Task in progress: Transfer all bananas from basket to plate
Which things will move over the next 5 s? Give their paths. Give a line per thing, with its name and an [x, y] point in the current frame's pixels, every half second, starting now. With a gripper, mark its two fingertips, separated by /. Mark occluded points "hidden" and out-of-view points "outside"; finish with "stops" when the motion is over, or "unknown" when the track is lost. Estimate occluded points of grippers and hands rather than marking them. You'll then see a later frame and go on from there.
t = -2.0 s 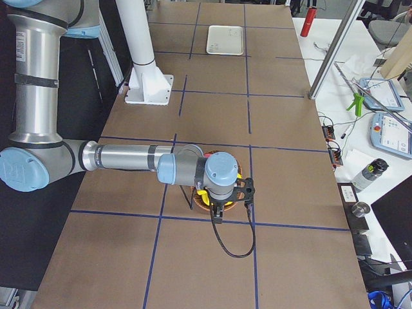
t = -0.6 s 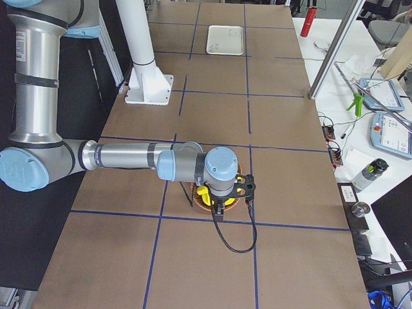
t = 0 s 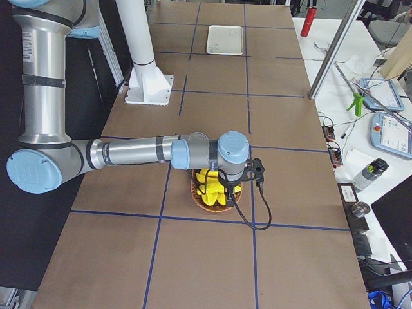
yellow banana: [220, 189] [220, 189] [220, 189] [220, 189] [220, 189] [220, 189] [225, 188] [234, 164] [243, 134] [248, 105] [239, 78]
robot's left gripper: outside outside outside outside outside outside outside outside outside [241, 1]/[240, 5] [246, 24]/[247, 23]
robot's right gripper: [226, 179]/[228, 202] [211, 183]/[212, 205] [207, 179]/[206, 199] [208, 181]/[207, 201] [208, 182]/[208, 201] [208, 185]/[208, 198] [213, 186]/[213, 194] [216, 176]/[216, 185] [229, 145]/[229, 153] [238, 102]/[238, 109] [228, 72]/[228, 79]

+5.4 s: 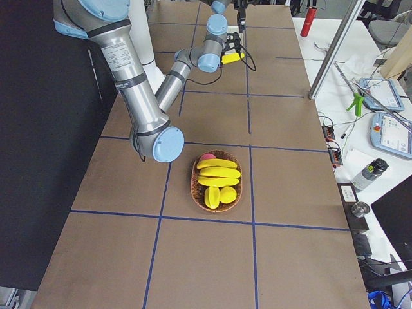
yellow banana: [232, 58] [229, 52] [226, 46] [229, 42] [232, 38] [235, 34] [233, 27] [231, 24] [230, 27] stops
robot's left gripper: [242, 33]/[244, 30] [233, 40]/[235, 36] [226, 49]/[227, 45] [225, 50]/[226, 48] [226, 48]/[227, 47] [239, 37]/[241, 37] [239, 28]/[240, 29] [230, 23]/[231, 25] [232, 26]/[233, 29] [233, 25]/[235, 30] [234, 21]/[236, 27]
robot's right gripper: [218, 59]/[219, 66] [213, 50]/[215, 56] [212, 48]/[213, 54] [211, 47]/[213, 53] [210, 40]/[213, 55] [210, 36]/[214, 52] [213, 40]/[216, 57] [216, 47]/[218, 64] [217, 50]/[219, 67] [219, 53]/[220, 70] [224, 74]/[223, 90]

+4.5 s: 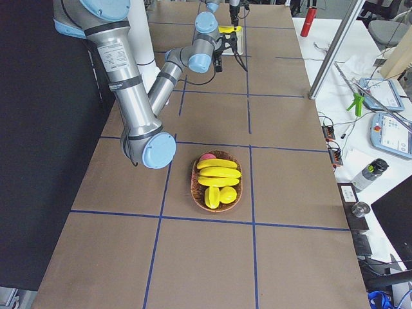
yellow banana: [218, 164] [218, 164] [218, 164] [218, 164] [218, 164] [218, 164] [218, 164] [218, 164] [221, 158] [227, 140] [230, 115]
robot's left gripper: [233, 25]/[235, 30] [234, 21]/[236, 27] [234, 16]/[236, 22] [235, 16]/[237, 22] [235, 16]/[238, 22] [235, 15]/[238, 21] [235, 15]/[238, 21] [235, 15]/[237, 21] [235, 15]/[237, 21] [235, 16]/[237, 21] [234, 20]/[236, 26]
robot's right gripper: [219, 53]/[221, 70] [224, 75]/[223, 92] [216, 107]/[215, 123] [210, 130]/[209, 146] [208, 145]/[206, 161] [207, 153]/[205, 167] [207, 159]/[205, 170] [208, 160]/[207, 168] [210, 157]/[209, 164] [214, 138]/[212, 146] [223, 109]/[223, 117]

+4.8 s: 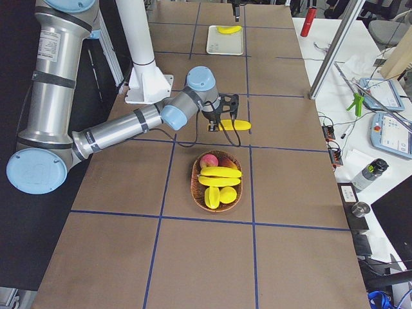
yellow banana: [231, 125] [229, 99] [226, 73] [223, 51] [220, 49] [220, 48] [220, 48] [222, 48] [232, 44] [233, 38] [233, 31]
robot's left gripper: [235, 16]/[237, 22] [233, 31]/[235, 36] [232, 39]/[236, 37] [231, 40]/[236, 36] [224, 45]/[228, 41] [218, 52]/[222, 47] [217, 54]/[219, 52] [221, 53]/[222, 51] [236, 48]/[238, 48] [237, 37]/[239, 39] [234, 29]/[235, 32]
robot's right gripper: [219, 122]/[218, 130] [225, 88]/[226, 95] [221, 58]/[221, 65] [210, 50]/[210, 57] [207, 48]/[207, 55] [206, 48]/[207, 54] [206, 47]/[207, 54] [205, 40]/[206, 57] [203, 37]/[204, 55] [204, 41]/[205, 58] [206, 43]/[207, 60]

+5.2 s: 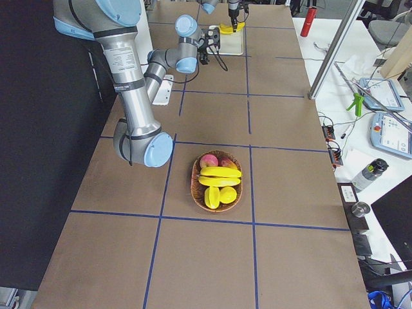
robot's right gripper: [207, 43]/[208, 61] [208, 44]/[209, 62] [210, 46]/[210, 64] [218, 61]/[217, 78] [223, 79]/[222, 96] [217, 103]/[216, 120] [211, 122]/[209, 140] [212, 141]/[210, 159] [213, 158]/[210, 175] [214, 160]/[211, 177] [214, 162]/[211, 178]

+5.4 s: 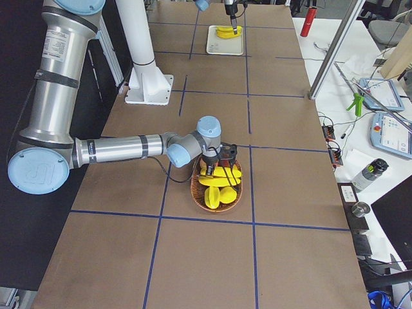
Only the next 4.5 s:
yellow banana: [221, 172] [223, 161] [227, 145] [237, 117] [231, 86] [225, 60] [223, 57] [220, 55] stops
robot's left gripper: [235, 29]/[236, 34] [235, 29]/[236, 34] [234, 30]/[235, 35] [233, 30]/[234, 35] [232, 38]/[234, 39] [230, 42]/[234, 40] [227, 50]/[231, 48] [221, 56]/[225, 54] stops
robot's right gripper: [213, 166]/[211, 176] [214, 160]/[213, 167] [216, 145]/[215, 153] [228, 114]/[228, 121] [226, 74]/[226, 81] [212, 57]/[212, 64] [208, 54]/[208, 61] [207, 53]/[208, 60] [207, 53]/[208, 59] [207, 46]/[207, 61]

